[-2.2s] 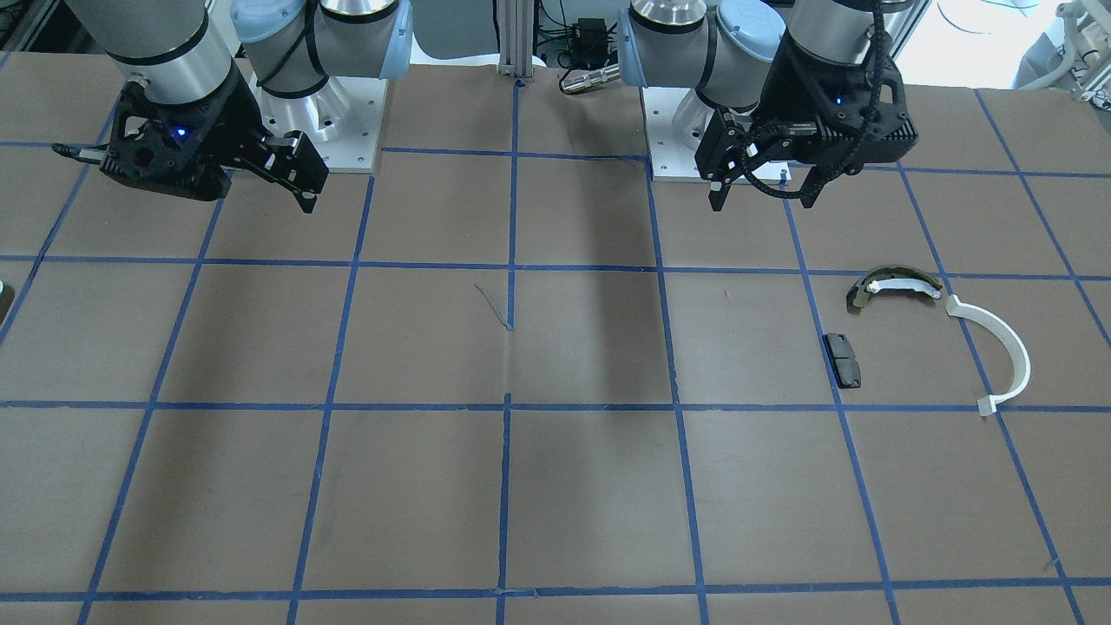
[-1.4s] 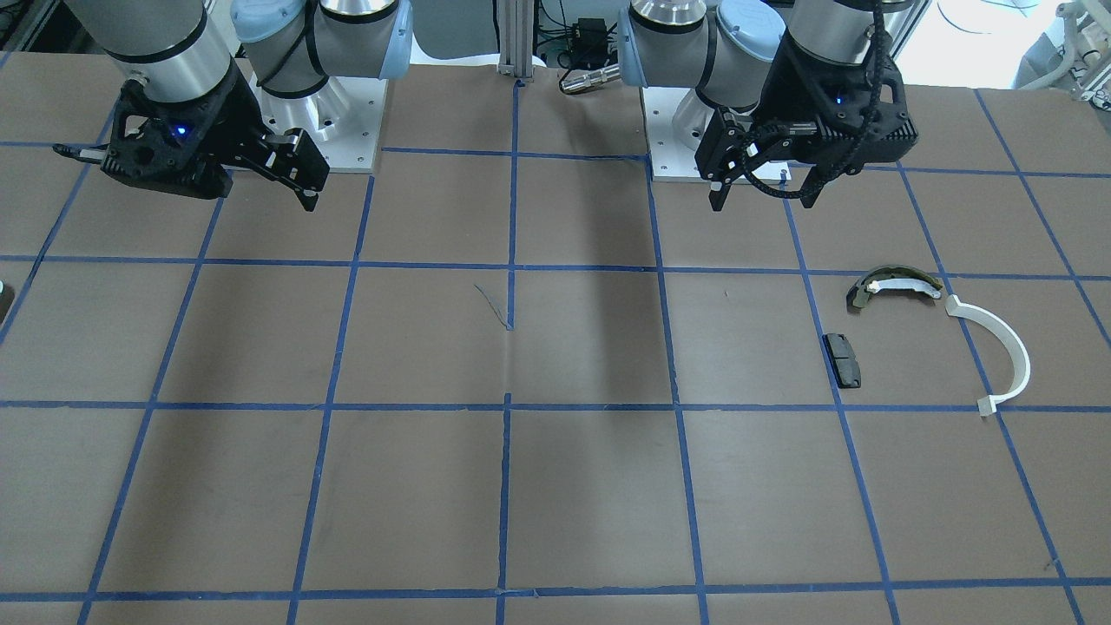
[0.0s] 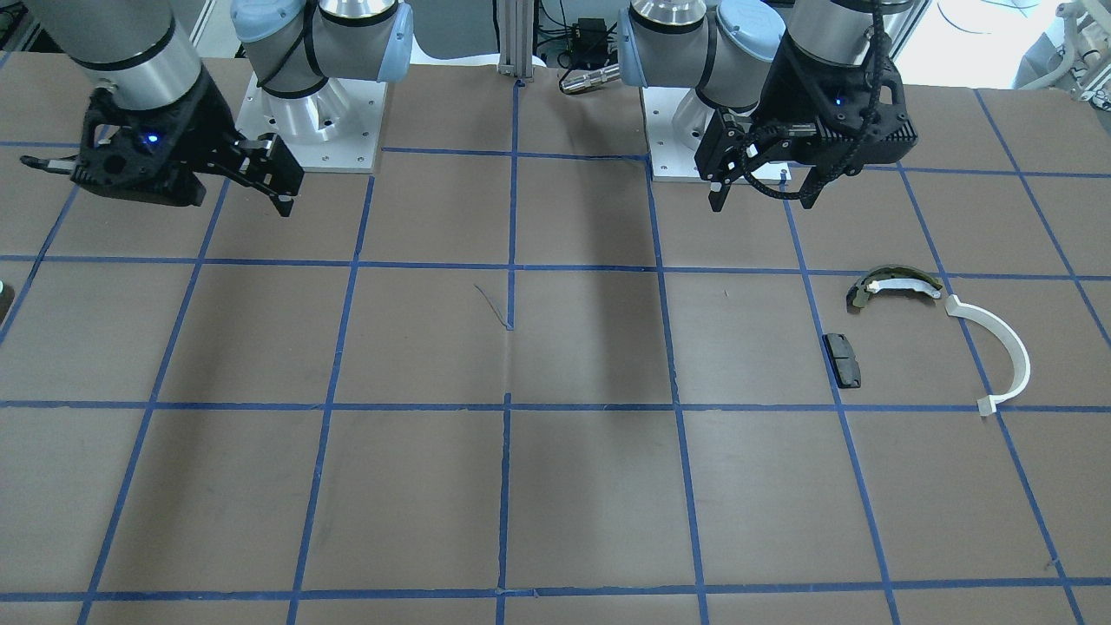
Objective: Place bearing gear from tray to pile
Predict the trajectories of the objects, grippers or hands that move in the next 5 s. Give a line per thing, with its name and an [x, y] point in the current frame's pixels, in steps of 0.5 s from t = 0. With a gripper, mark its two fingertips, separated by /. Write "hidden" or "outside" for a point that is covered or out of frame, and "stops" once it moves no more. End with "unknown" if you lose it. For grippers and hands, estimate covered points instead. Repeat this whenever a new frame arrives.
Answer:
robot's right gripper: [285, 209]/[205, 199] [172, 221]/[88, 223] [51, 248]/outside outside outside outside outside outside outside outside outside

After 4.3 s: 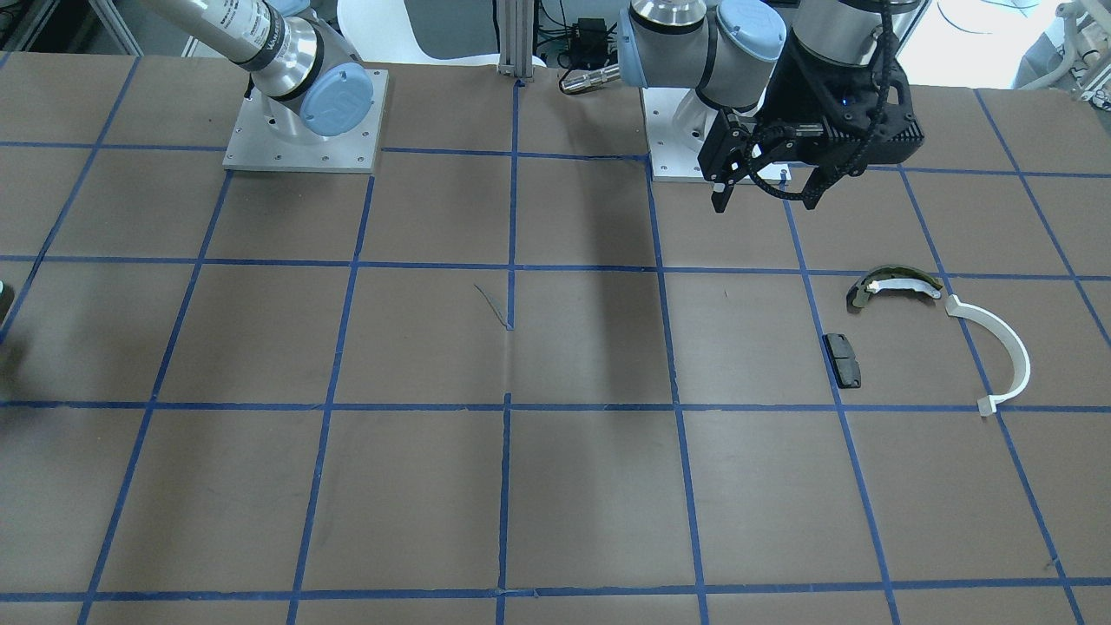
small black bearing gear: hidden hidden [87, 316] [249, 320] hidden hidden hidden hidden hidden hidden hidden
robot's left gripper: [802, 205]/[720, 208] [802, 205]/[721, 207] [803, 205]/[721, 208] [803, 205]/[721, 208] [803, 205]/[721, 208] [802, 206]/[721, 208] [797, 215]/[717, 218] [766, 283]/[694, 287] [715, 324]/[655, 327] [637, 341]/[579, 342] [587, 343]/[530, 340]
robot's right gripper: outside outside [50, 304]/[40, 308] [247, 323]/[236, 325] [425, 315]/[416, 315] [517, 319]/[508, 319] [557, 322]/[549, 322] [565, 328]/[549, 328] [536, 345]/[474, 344] [381, 353]/[312, 354] [203, 344]/[131, 350]

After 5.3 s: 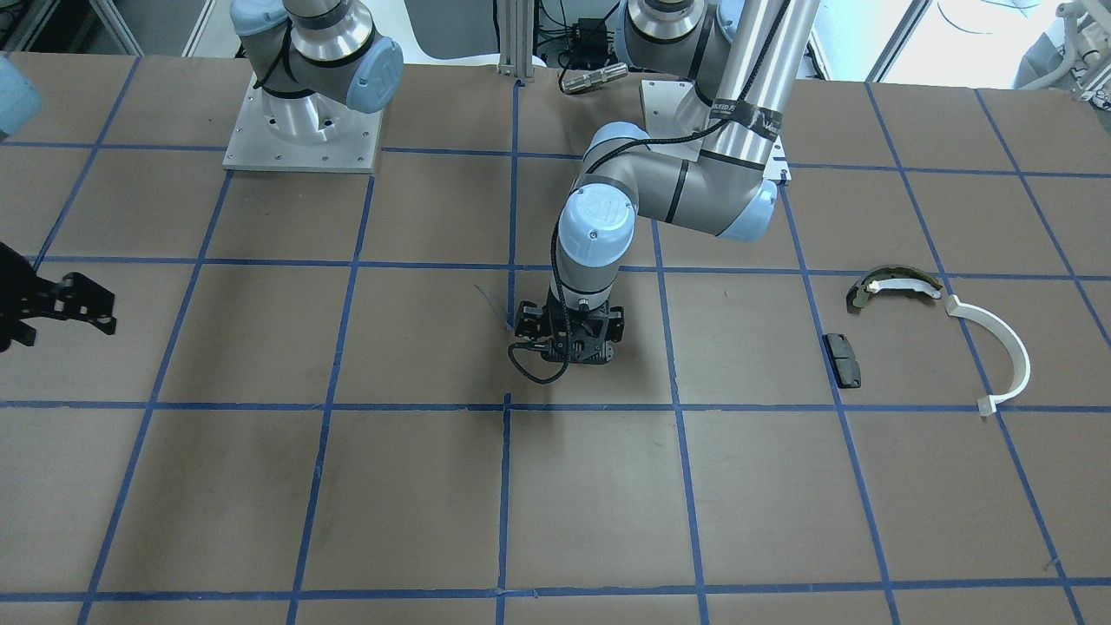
small black bearing gear: hidden hidden hidden [710, 382] [811, 381] [885, 380] stops
robot's left gripper: [590, 347]/[534, 344] [574, 350]/[551, 349] [617, 371]/[598, 372] [786, 384]/[767, 386] [889, 370]/[871, 370] [911, 370]/[881, 370] [931, 367]/[873, 367] [876, 351]/[818, 357] [800, 280]/[721, 285] [774, 246]/[689, 243] [773, 242]/[688, 238]
robot's right gripper: [112, 328]/[37, 338] outside outside outside outside outside outside outside outside [115, 347]/[98, 349] [354, 342]/[337, 342]

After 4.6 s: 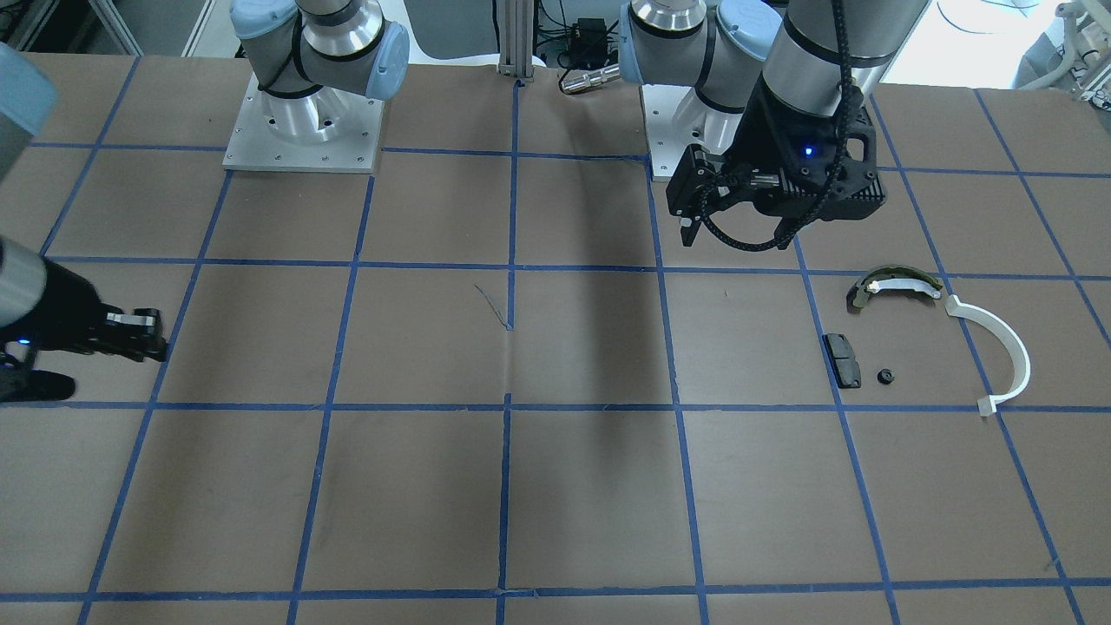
robot's left gripper: [774, 244]/[689, 240] [774, 242]/[689, 238] [771, 242]/[686, 238] [772, 243]/[687, 240] [738, 300]/[665, 298] [680, 350]/[620, 348] [605, 351]/[546, 353] [592, 355]/[543, 356] [573, 365]/[556, 365] [630, 375]/[614, 376] [805, 371]/[790, 372]
robot's right gripper: [165, 350]/[147, 351] [396, 337]/[379, 337] [512, 342]/[497, 343] [561, 337]/[546, 338] [559, 356]/[504, 359] [441, 355]/[372, 351] [353, 272]/[279, 264] [316, 216]/[237, 210] [306, 216]/[227, 211] [297, 210]/[217, 202] [296, 203]/[216, 195]

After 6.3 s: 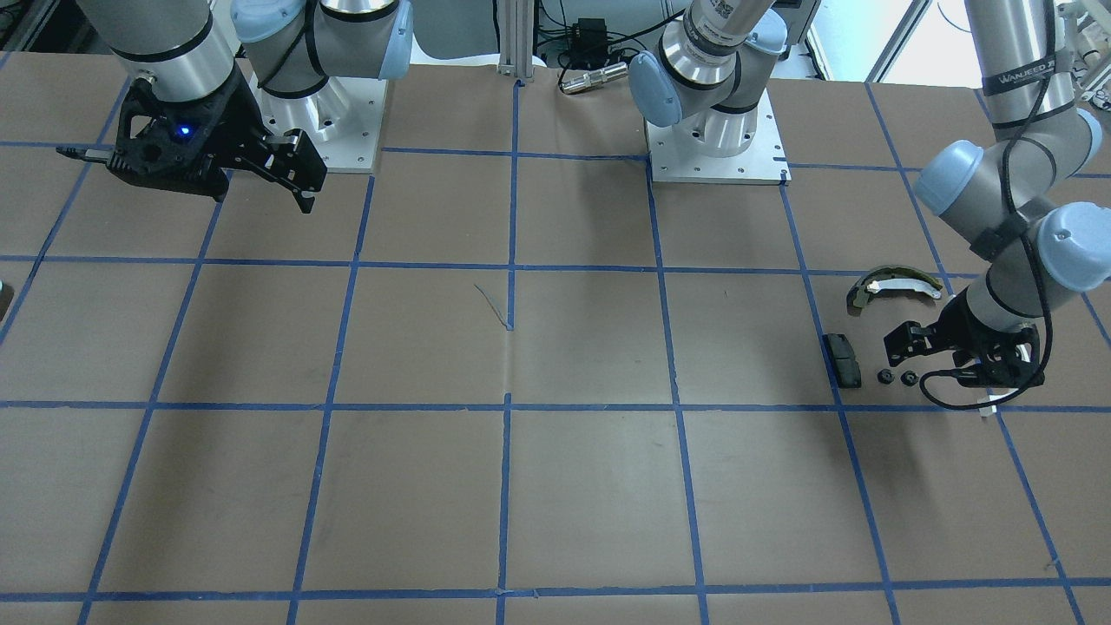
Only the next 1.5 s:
robot's left gripper: [945, 364]/[891, 364] [870, 320]/[807, 329] [782, 248]/[710, 261] [776, 201]/[698, 210]

